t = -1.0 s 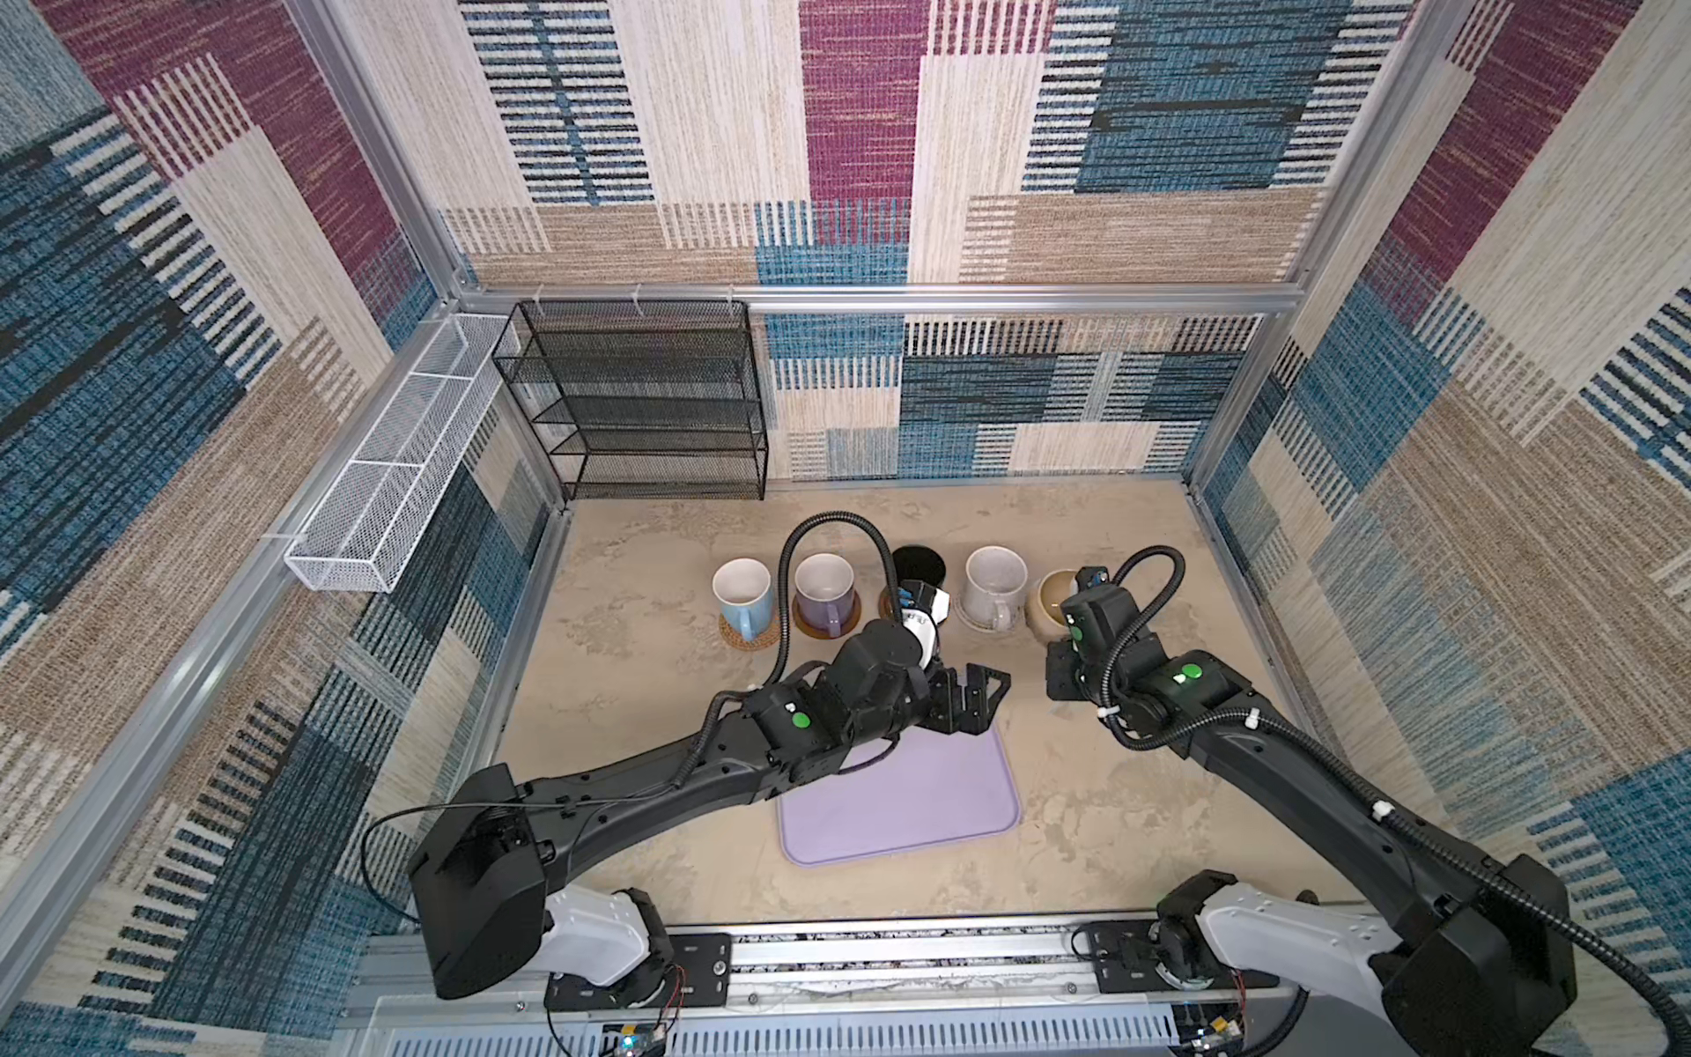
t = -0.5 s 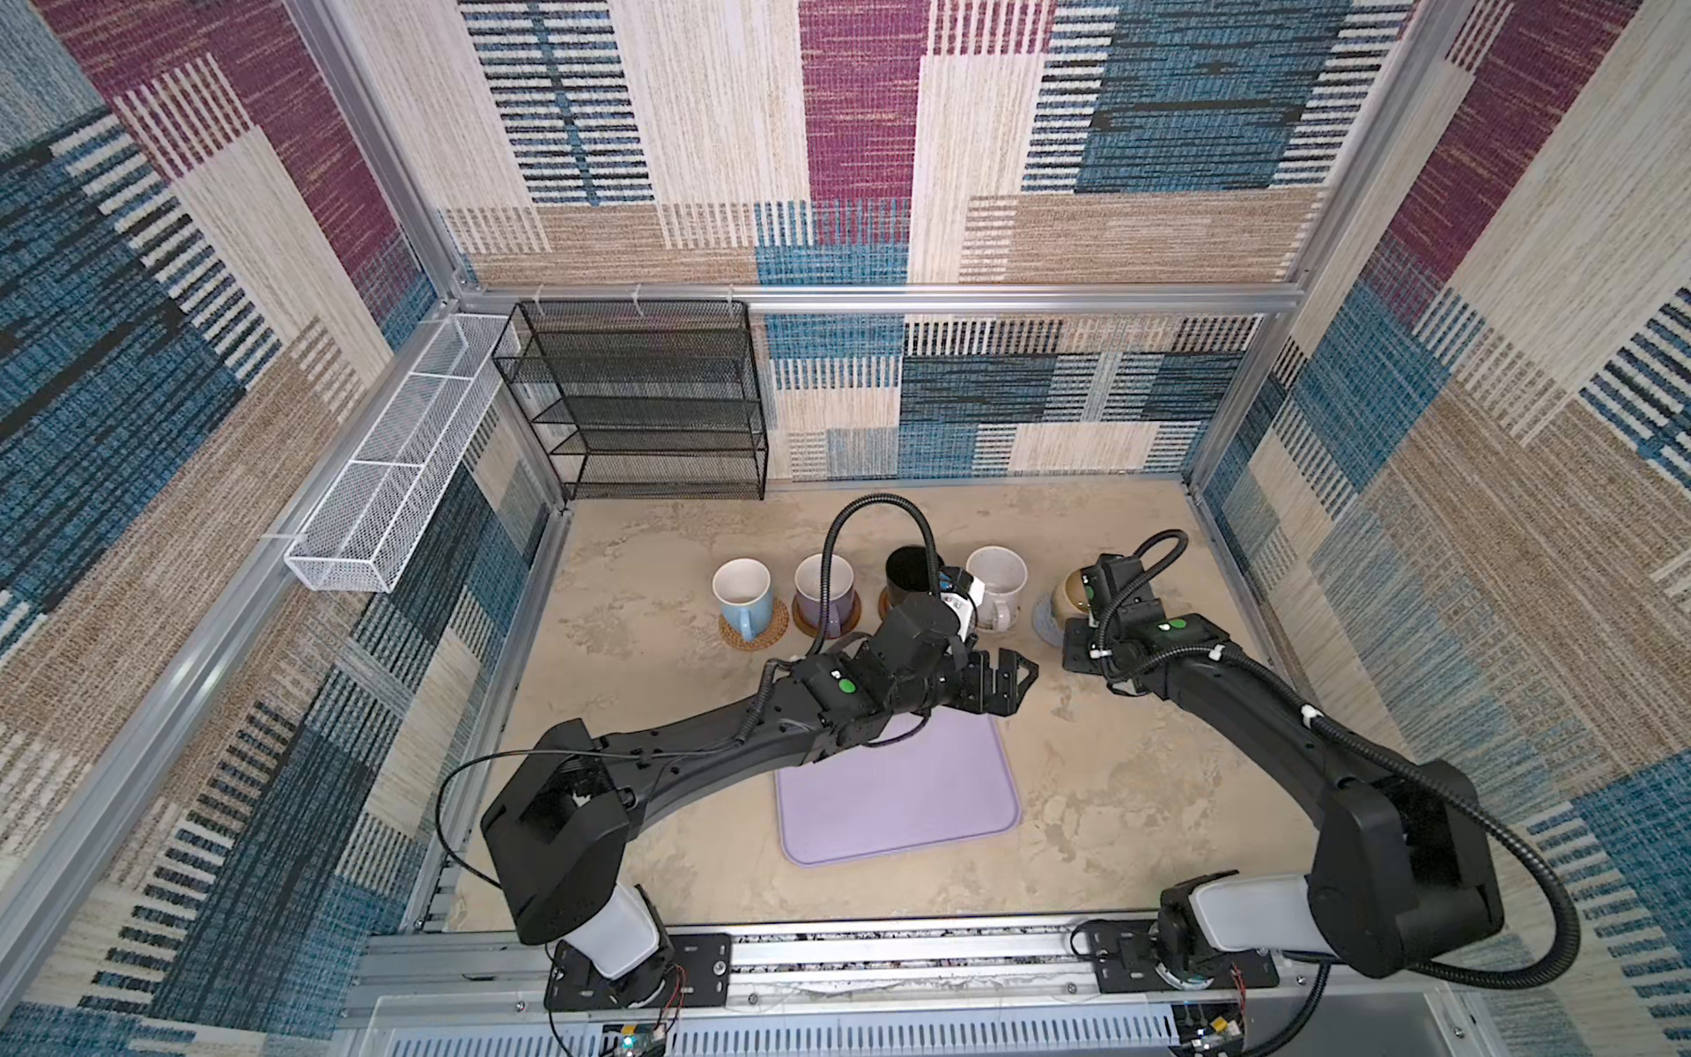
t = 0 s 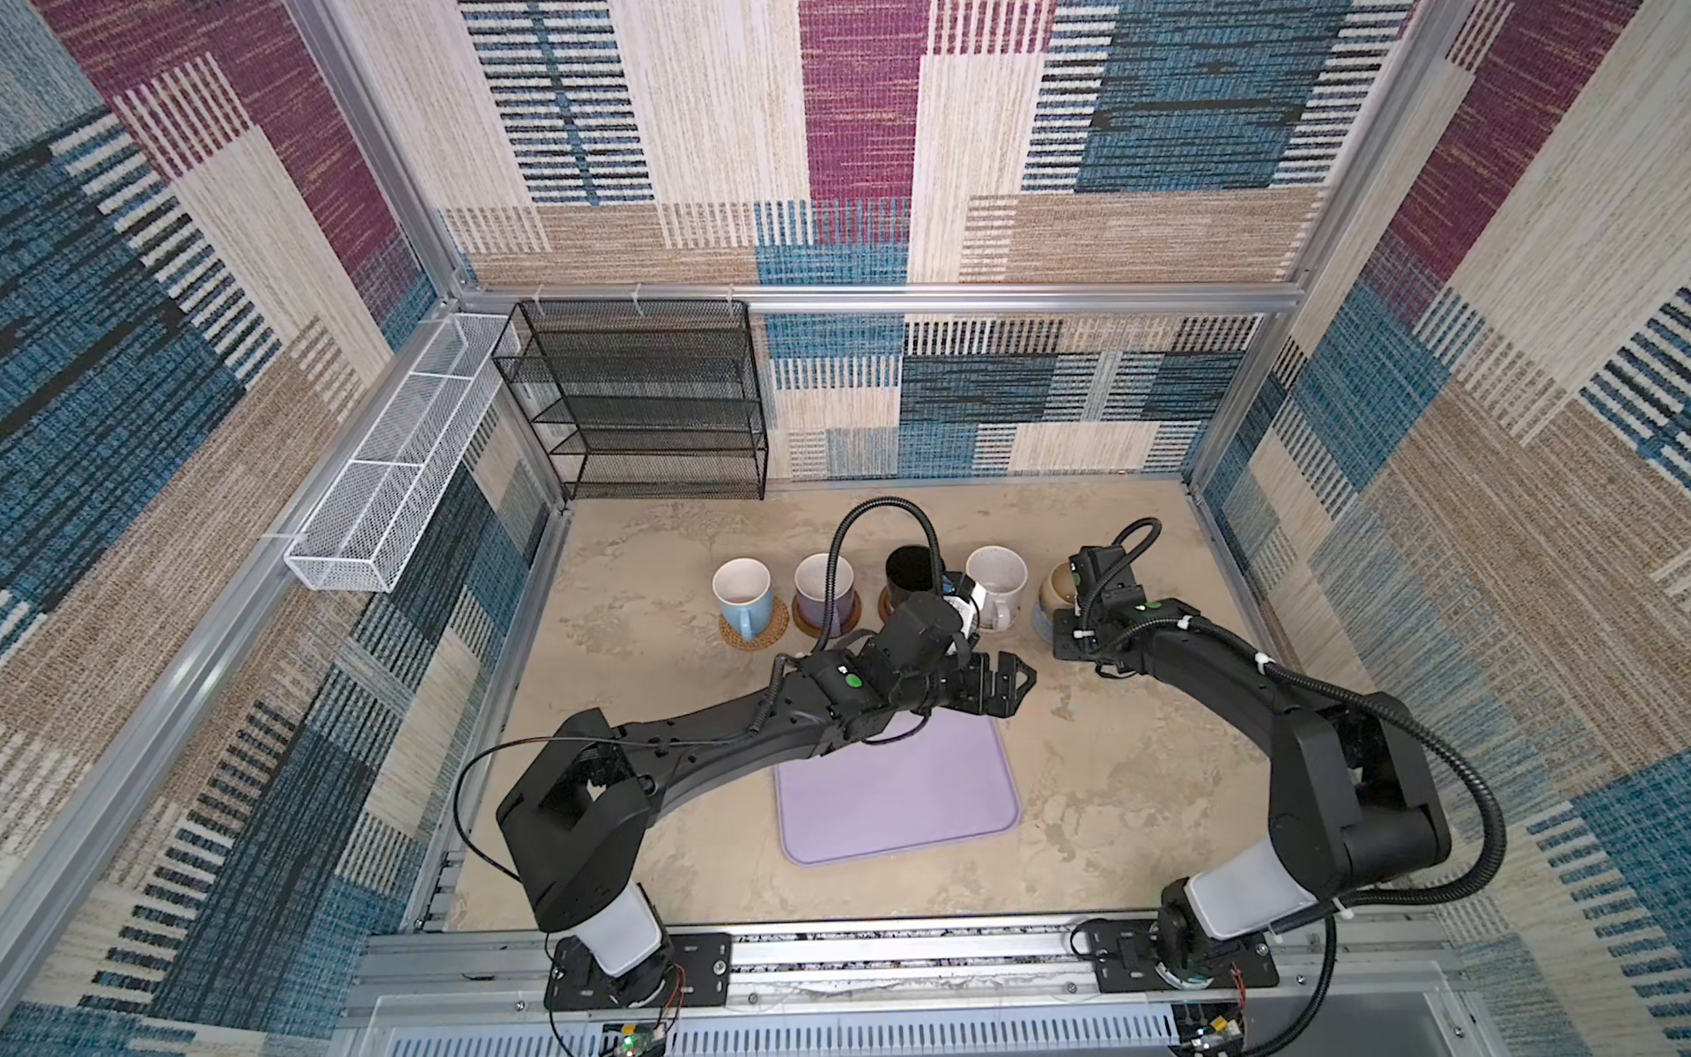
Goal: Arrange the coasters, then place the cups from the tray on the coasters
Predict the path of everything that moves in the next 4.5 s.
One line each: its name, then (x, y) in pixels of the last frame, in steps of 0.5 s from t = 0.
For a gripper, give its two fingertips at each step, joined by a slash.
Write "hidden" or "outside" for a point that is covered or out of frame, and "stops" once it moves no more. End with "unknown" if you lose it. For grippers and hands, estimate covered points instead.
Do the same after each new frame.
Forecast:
robot's left gripper: (971, 666)/(1034, 678) (976, 664)/(1039, 674) (974, 668)/(1037, 678) (972, 670)/(1034, 679) (966, 670)/(1028, 679) (913, 639)/(977, 649) (696, 607)/(766, 601) (610, 629)/(679, 618) (598, 658)/(666, 644) (624, 643)/(690, 634)
robot's right gripper: (1072, 636)/(1084, 636) (1070, 638)/(1082, 639) (1069, 639)/(1082, 640) (1066, 640)/(1087, 641) (1075, 641)/(1096, 642) (1067, 599)/(1138, 611) (1074, 590)/(1146, 599) (1099, 599)/(1170, 608) (1089, 612)/(1160, 616) (1090, 617)/(1159, 620)

